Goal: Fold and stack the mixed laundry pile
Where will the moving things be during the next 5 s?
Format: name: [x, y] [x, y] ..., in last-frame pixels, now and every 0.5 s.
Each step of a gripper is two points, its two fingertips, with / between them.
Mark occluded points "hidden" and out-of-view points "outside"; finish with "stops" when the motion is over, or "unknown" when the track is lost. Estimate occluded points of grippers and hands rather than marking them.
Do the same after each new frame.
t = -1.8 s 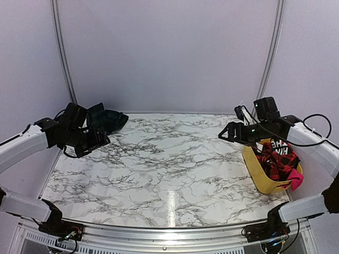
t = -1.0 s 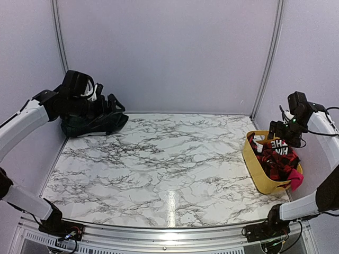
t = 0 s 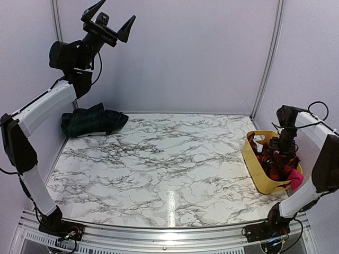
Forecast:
red and black plaid shirt: [275, 159] [275, 158] [275, 158] [275, 157] [277, 141] [276, 118] [258, 91] [195, 89] [173, 126] [163, 160] [156, 159]
robot's left gripper: [134, 17]/outside [139, 30]/[117, 9] [138, 62]/[132, 39] [134, 74]/[135, 52] [124, 81]/[128, 60] [113, 93]/[121, 73] [109, 94]/[118, 74] [106, 93]/[115, 73] [107, 105]/[121, 90] [114, 135]/[131, 127] [114, 133]/[131, 125]
robot's right gripper: [271, 156]/[285, 159] [275, 159]/[275, 159] [265, 144]/[283, 148] [273, 157]/[273, 157] [287, 106]/[287, 106] [298, 63]/[298, 63] [279, 32]/[279, 32] [188, 25]/[188, 25] [176, 99]/[189, 99] [212, 173]/[229, 168] [211, 174]/[218, 172]

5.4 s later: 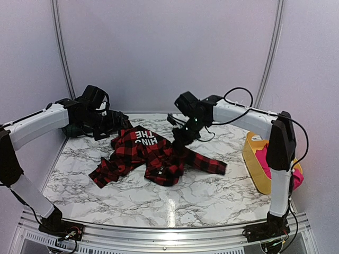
red and black plaid shirt: [150, 157] [145, 154] [149, 156] [153, 158] [153, 159] [154, 159] [155, 158] [157, 155] [159, 156] [163, 155] [164, 148]
robot's left gripper: [109, 135]/[127, 126] [106, 141]/[124, 133] [107, 158]/[125, 154] [108, 168]/[119, 167] [101, 171]/[107, 170] [102, 171]/[109, 170] [99, 171]/[107, 169] [90, 163]/[103, 160] [87, 171]/[105, 170] [103, 153]/[103, 153] [97, 88]/[97, 88]
robot's right gripper: [176, 147]/[176, 147] [204, 145]/[211, 144] [183, 163]/[192, 159] [188, 175]/[196, 171] [184, 159]/[194, 153] [155, 171]/[165, 164] [155, 159]/[155, 159] [184, 140]/[184, 140] [188, 158]/[188, 158] [187, 165]/[192, 162] [173, 147]/[180, 141]

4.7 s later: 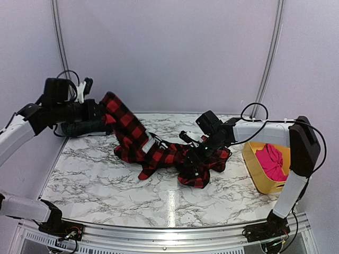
red and black plaid shirt: [162, 148] [165, 149] [165, 148] [166, 147] [174, 144] [182, 145] [181, 155] [180, 159] [178, 164] [179, 166] [181, 167]
robot's left gripper: [105, 112]/[105, 112] [97, 87]/[97, 87] [102, 83]/[102, 83] [101, 77]/[101, 77] [105, 100]/[105, 100] [116, 123]/[133, 139] [123, 123]/[139, 132] [152, 136]/[163, 140] [130, 154]/[130, 154] [115, 165]/[122, 176] [114, 167]/[120, 181]
robot's right gripper: [185, 165]/[192, 160] [167, 141]/[173, 135] [150, 157]/[159, 143] [144, 154]/[148, 151] [181, 107]/[181, 107] [211, 97]/[211, 97] [216, 144]/[216, 144] [224, 153]/[224, 153] [223, 160]/[223, 160] [229, 157]/[229, 157] [228, 158]/[228, 158]

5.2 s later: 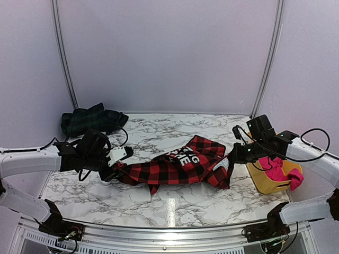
red and black plaid shirt: [182, 167] [171, 137] [161, 108] [122, 114] [74, 138] [73, 156] [87, 169] [94, 177] [115, 174] [155, 166] [156, 165]
robot's left gripper: [118, 162]/[123, 174] [123, 166]/[123, 166] [97, 56]/[97, 56] [61, 20]/[61, 20] outside [116, 97]/[116, 97] [106, 97]/[106, 97] [98, 106]/[98, 106] [95, 108]/[95, 108] [90, 130]/[90, 130] [91, 127]/[91, 127]
robot's right gripper: [228, 158]/[228, 158] [228, 150]/[228, 150] [227, 64]/[227, 64] [252, 26]/[252, 26] outside [188, 145]/[194, 144] [127, 162]/[135, 158] [93, 198]/[101, 189] [140, 191]/[140, 191] [193, 156]/[202, 153] [166, 175]/[176, 170]

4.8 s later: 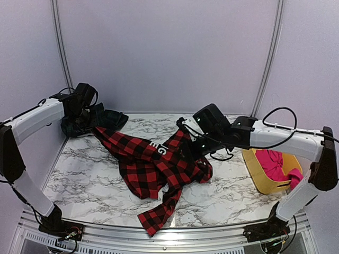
red and black plaid shirt: [156, 165] [155, 164] [154, 160] [154, 132] [161, 108] [141, 102] [202, 117] [164, 106] [162, 108] [168, 132] [159, 146]
robot's left gripper: [91, 127]/[91, 127] [92, 127]/[92, 127] [91, 126]/[91, 126] [84, 73]/[84, 73] [52, 14]/[52, 14] [67, 12]/[67, 12] [115, 54]/[115, 54] [100, 42]/[100, 42] [90, 34]/[90, 34] [117, 67]/[117, 67] [112, 99]/[129, 98]
robot's right gripper: [177, 156]/[186, 151] [168, 189]/[176, 184] [183, 159]/[183, 159] [212, 82]/[212, 82] [240, 32]/[240, 32] [274, 22]/[274, 22] [245, 35]/[245, 35] [231, 47]/[231, 47] [237, 32]/[237, 32] [217, 71]/[217, 71] [210, 104]/[224, 103]

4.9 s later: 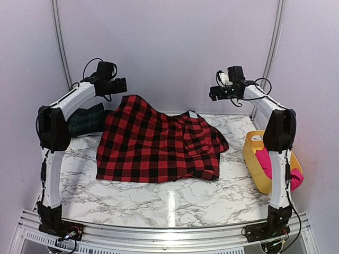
red and black plaid shirt: [159, 146] [159, 148] [159, 148] [159, 148] [162, 147] [163, 146] [164, 145] [166, 145] [170, 148] [175, 150] [176, 159]
robot's left gripper: [109, 90]/[126, 86] [126, 137]/[138, 144] [127, 172]/[136, 182] [133, 180]/[136, 186] [138, 150]/[139, 151] [135, 169]/[144, 181] [141, 172]/[141, 172] [143, 167]/[143, 167] [141, 165]/[141, 165] [133, 159]/[133, 159] [119, 167]/[128, 182]
robot's right gripper: [209, 96]/[224, 94] [203, 139]/[214, 138] [208, 179]/[221, 179] [211, 177]/[212, 176] [216, 134]/[216, 134] [206, 127]/[206, 127] [210, 141]/[220, 142] [201, 166]/[210, 168] [204, 156]/[204, 156] [224, 133]/[224, 133] [228, 186]/[228, 186]

